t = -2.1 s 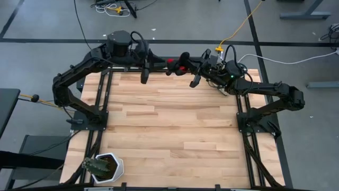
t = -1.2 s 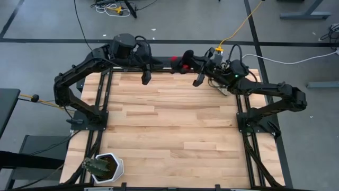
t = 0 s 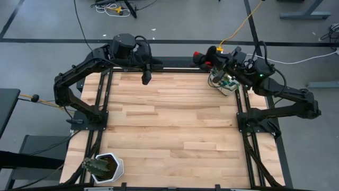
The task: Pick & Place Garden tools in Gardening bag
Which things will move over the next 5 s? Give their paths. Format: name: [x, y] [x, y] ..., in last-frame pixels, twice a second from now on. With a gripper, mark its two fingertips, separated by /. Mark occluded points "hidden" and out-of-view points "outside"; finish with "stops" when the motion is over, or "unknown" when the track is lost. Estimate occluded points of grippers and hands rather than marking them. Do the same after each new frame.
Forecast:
black and red gardening glove: [206, 58] [213, 61] [221, 63] [229, 66] [233, 70] [234, 74] [233, 76] [233, 74] [232, 72] [230, 71] [229, 66]
robot's left gripper: [162, 63]/[163, 68] [162, 63]/[163, 68] [161, 62]/[162, 67] [155, 58]/[156, 63] [152, 57]/[153, 61] stops
robot's right gripper: [210, 52]/[210, 52] [217, 54]/[217, 54] [225, 56]/[225, 56] [233, 59]/[233, 59] [239, 63]/[239, 63] [240, 68]/[240, 68] [234, 70]/[234, 70] [237, 67]/[237, 67] [237, 65]/[237, 65] [232, 64]/[232, 64] [234, 59]/[234, 59]

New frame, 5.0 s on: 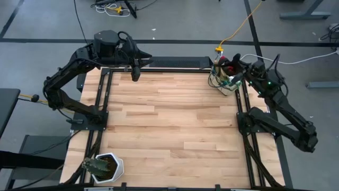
black and red gardening glove: [229, 66] [228, 62] [227, 61] [225, 60] [226, 60] [223, 66] [220, 69] stops
robot's right gripper: [234, 59]/[234, 59] [233, 56]/[233, 56] [232, 55]/[232, 55] [230, 54]/[230, 54] [230, 54]/[231, 53] [228, 54]/[234, 53] [227, 54]/[234, 53] [223, 57]/[229, 54] [223, 57]/[229, 53] [218, 61]/[223, 56] [213, 67]/[214, 64]

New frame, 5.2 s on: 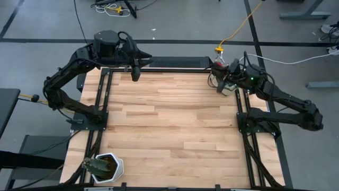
robot's right gripper: [211, 69]/[212, 68] [207, 76]/[207, 76] [204, 81]/[204, 81] [197, 92]/[197, 92] [202, 104]/[202, 104] [207, 107]/[207, 107] [211, 112]/[211, 112] [213, 112]/[213, 112] [213, 114]/[213, 114] [213, 114]/[213, 114] [213, 107]/[213, 106]

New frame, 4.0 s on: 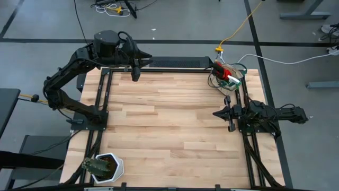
robot's right gripper: [213, 114]/[213, 114] [213, 114]/[213, 114] [213, 107]/[213, 106] [217, 94]/[218, 94] [217, 94]/[218, 94] [217, 94]/[218, 94] [217, 94]/[218, 94] [213, 114]/[213, 113] [214, 118]/[214, 118] stops

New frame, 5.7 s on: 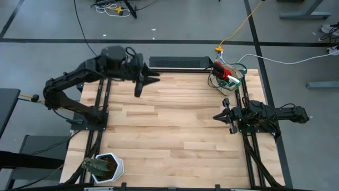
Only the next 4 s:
robot's left gripper: [160, 74]/[160, 79] [152, 95]/[151, 99] [135, 106]/[134, 110] [131, 112]/[130, 116] [132, 110]/[131, 114] stops

